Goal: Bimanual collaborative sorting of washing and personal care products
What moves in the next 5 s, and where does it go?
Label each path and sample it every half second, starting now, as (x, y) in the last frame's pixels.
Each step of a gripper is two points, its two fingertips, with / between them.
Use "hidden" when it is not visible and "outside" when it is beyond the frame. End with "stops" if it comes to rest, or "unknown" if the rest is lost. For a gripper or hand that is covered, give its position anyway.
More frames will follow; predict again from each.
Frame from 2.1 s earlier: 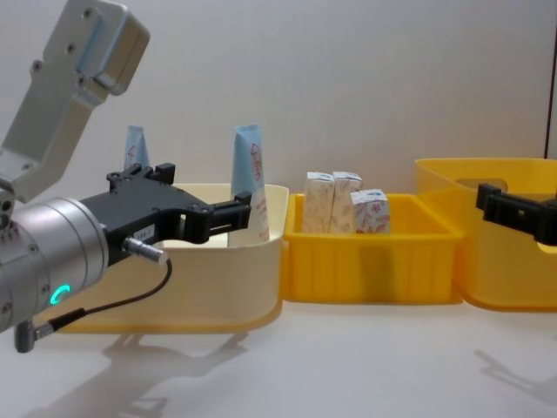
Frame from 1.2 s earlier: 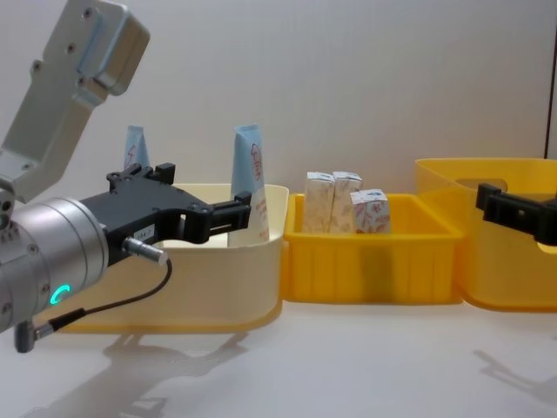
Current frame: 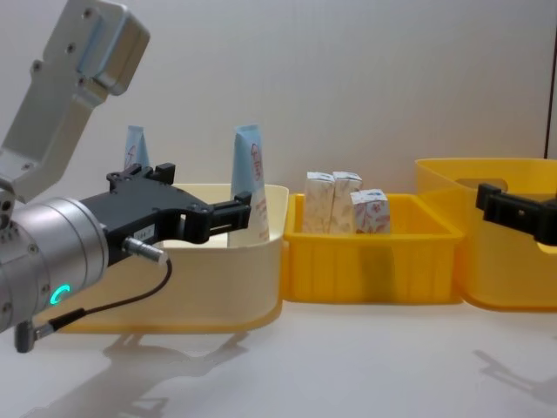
right gripper: (482, 196)/(555, 192) (482, 196)/(555, 192) (482, 196)/(555, 191) (483, 188)/(555, 185) (477, 154)/(551, 157) (451, 114)/(528, 121) (411, 134)/(480, 138) (370, 154)/(433, 155) (349, 177)/(410, 174) (335, 197)/(395, 190) (325, 207)/(385, 198)

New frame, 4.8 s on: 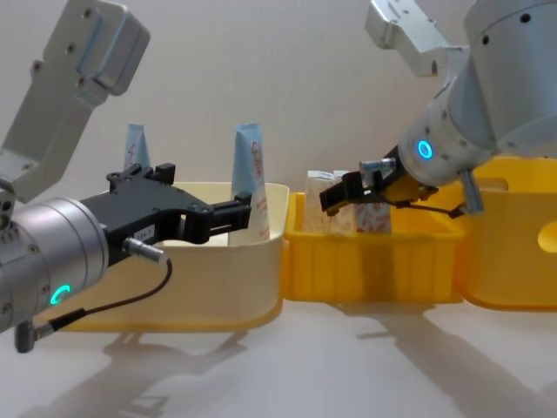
red-patterned tissue pack: (372, 237) (372, 237) (367, 236) (365, 226) (365, 210) (365, 193) (405, 119) (444, 45) (483, 31) (520, 58) (519, 98)
right gripper: (328, 206)/(388, 197) (319, 209)/(380, 199) (329, 208)/(373, 201) (333, 197)/(370, 191) (335, 180)/(370, 175) (336, 163)/(370, 159) (379, 95)/(414, 92) (423, 27)/(458, 26) (461, 8)/(497, 8) (494, 20)/(532, 21) (493, 61)/(530, 60)

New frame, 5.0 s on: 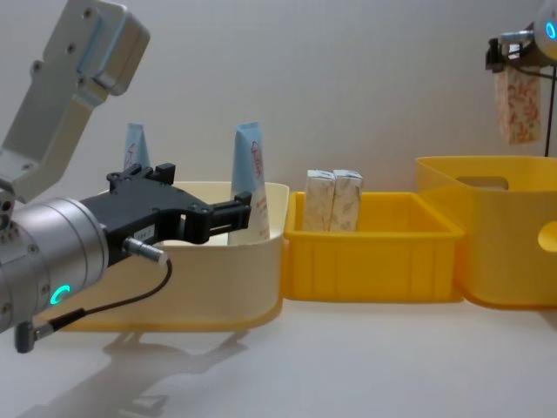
red-patterned tissue pack: (519, 98) (547, 242) stops
left gripper: (168, 172)/(245, 202) (168, 172)/(245, 202) (168, 172)/(245, 202) (178, 158)/(256, 188) (197, 151)/(271, 182) (203, 144)/(274, 178) (208, 148)/(276, 178) (212, 154)/(278, 179) (224, 155)/(283, 178) (241, 158)/(280, 174) (257, 164)/(272, 170)
right gripper: (493, 61)/(530, 60) (483, 76)/(544, 76) (476, 81)/(550, 80) stops

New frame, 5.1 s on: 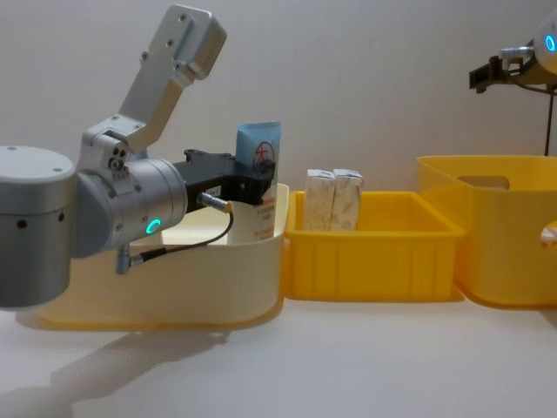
blue and white tube: (254, 204) (255, 203) (258, 156) (260, 45) (267, 0) (269, 0) (271, 0) (274, 1) (276, 4) (276, 9) (277, 17)
left gripper: (260, 165)/(270, 169) (261, 165)/(271, 169) (265, 117)/(276, 122) (272, 0)/(282, 3) outside outside outside (273, 0)/(284, 0) stops
right gripper: (476, 82)/(550, 81) (476, 82)/(550, 81) (476, 82)/(550, 81) (476, 82)/(550, 81) (459, 72)/(524, 68) (424, 69)/(479, 61) (390, 65)/(433, 54) (356, 66)/(391, 50) (321, 74)/(362, 50) (306, 70)/(348, 43) (297, 72)/(337, 46)

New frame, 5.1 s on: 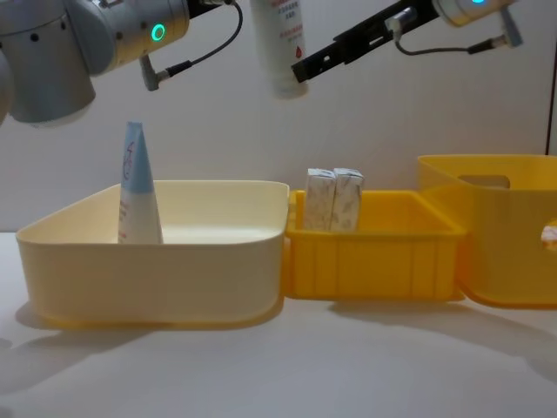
blue and white tube: (277, 19) (280, 24) (284, 28) (284, 29) (277, 31) (276, 32) (275, 33) (289, 26) (312, 15) (371, 3) (449, 0)
left gripper: (274, 0)/(285, 0) (278, 0)/(288, 0) (280, 0)/(291, 0) (278, 0)/(289, 0) (277, 0)/(287, 0) (270, 0)/(288, 0) (263, 0)/(289, 0) (256, 0)/(292, 0) (249, 0)/(295, 0) stops
right gripper: (296, 73)/(335, 47) (281, 81)/(318, 55) (264, 80)/(298, 56) (247, 85)/(279, 63) (246, 84)/(265, 71) (246, 84)/(265, 72) (245, 84)/(264, 72) (259, 78)/(278, 65) (284, 66)/(303, 52) (344, 48)/(364, 33) (423, 45)/(446, 30)

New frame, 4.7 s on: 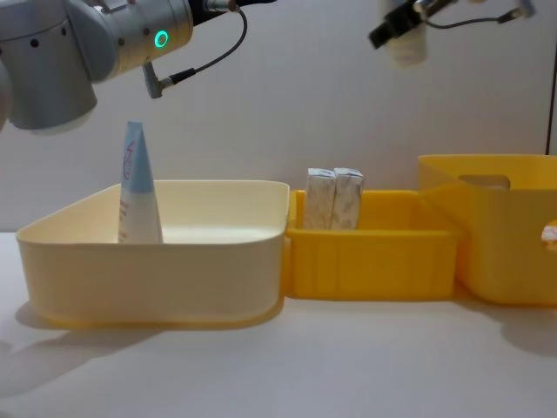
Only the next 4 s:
blue and white tube: (399, 0) (481, 0) (506, 26) (531, 52) (549, 105) (543, 177) (541, 191) stops
right gripper: (372, 40)/(393, 25) (457, 49)/(480, 33) (483, 76)/(508, 60) (509, 103)/(536, 87) (524, 117)/(555, 100) (526, 114)/(555, 91) stops

